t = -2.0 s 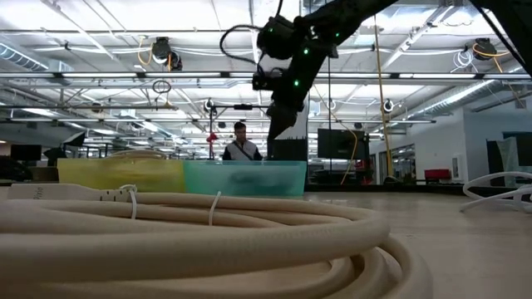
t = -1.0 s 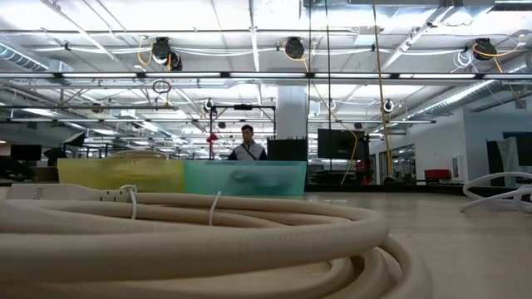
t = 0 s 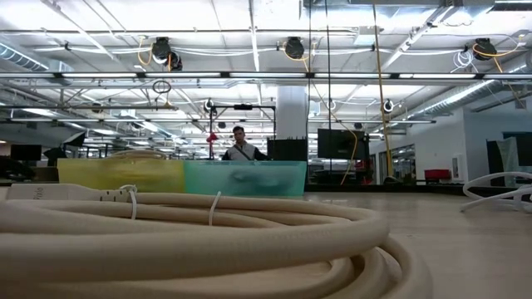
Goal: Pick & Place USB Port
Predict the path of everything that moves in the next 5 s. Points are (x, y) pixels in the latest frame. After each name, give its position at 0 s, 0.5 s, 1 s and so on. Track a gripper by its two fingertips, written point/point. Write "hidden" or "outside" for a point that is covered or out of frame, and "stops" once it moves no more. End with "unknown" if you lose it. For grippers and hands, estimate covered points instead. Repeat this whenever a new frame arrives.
robot's left gripper: outside outside outside outside outside outside outside (184, 61)/(185, 60) outside outside outside

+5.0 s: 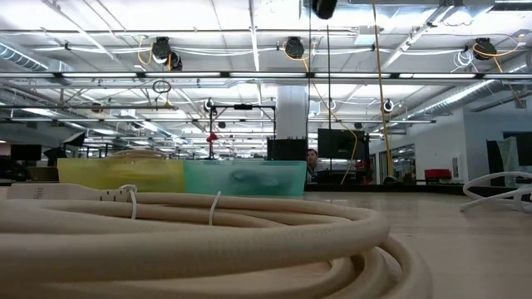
beige coiled cable: (193, 249) (193, 249) (193, 249) (193, 249) (193, 249) (193, 249) (193, 249) (193, 249) (193, 246) (193, 228) (195, 92)
small black cable: hidden hidden (257, 130) (254, 128) (253, 140) (253, 157) (253, 174) (253, 177) (253, 177) hidden (253, 177)
robot's left gripper: outside outside (96, 17)/(98, 13) (97, 23)/(99, 20) (95, 21)/(97, 18) (96, 22)/(98, 19) outside (152, 96)/(151, 68) (183, 166)/(201, 139) (150, 251)/(165, 256) (207, 98)/(212, 95)
robot's right gripper: outside (262, 42)/(262, 43) (256, 130)/(256, 130) (259, 129)/(259, 129) (249, 124)/(253, 118) (249, 77)/(256, 79) outside/(307, 19) outside outside outside outside

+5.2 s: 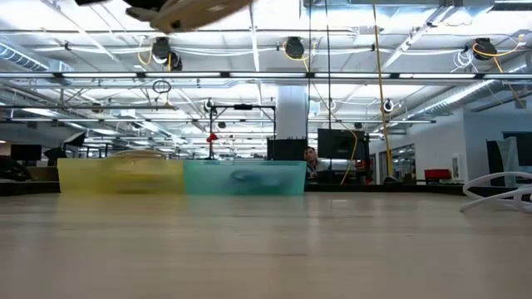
beige coiled cable: (196, 7) (145, 76) (152, 120) (147, 144) (144, 156) (142, 159) stops
robot's left gripper: (175, 40)/(178, 37) (125, 71)/(128, 71) (129, 129)/(132, 129) (122, 144)/(126, 143) (114, 166)/(118, 167) (113, 153)/(125, 154) (145, 112)/(155, 107) outside outside (101, 53)/(101, 53) (112, 122)/(112, 122)
robot's right gripper: outside outside outside outside outside outside outside outside (399, 23)/(399, 23) (404, 41)/(404, 41) (406, 64)/(406, 64)

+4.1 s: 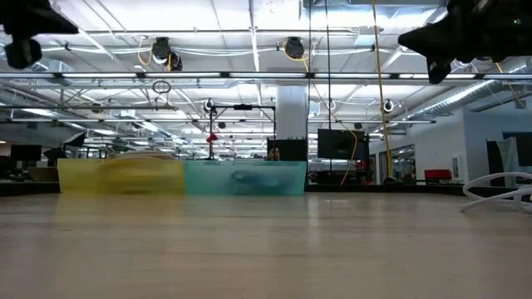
robot's left gripper: (77, 22)/(77, 22) (107, 69)/(107, 69) (113, 130)/(113, 130) (94, 157)/(95, 157) (101, 150)/(101, 150) (102, 149)/(104, 147) stops
robot's right gripper: (400, 26)/(400, 26) (405, 48)/(405, 48) (406, 67)/(406, 67) (408, 96)/(408, 96) stops

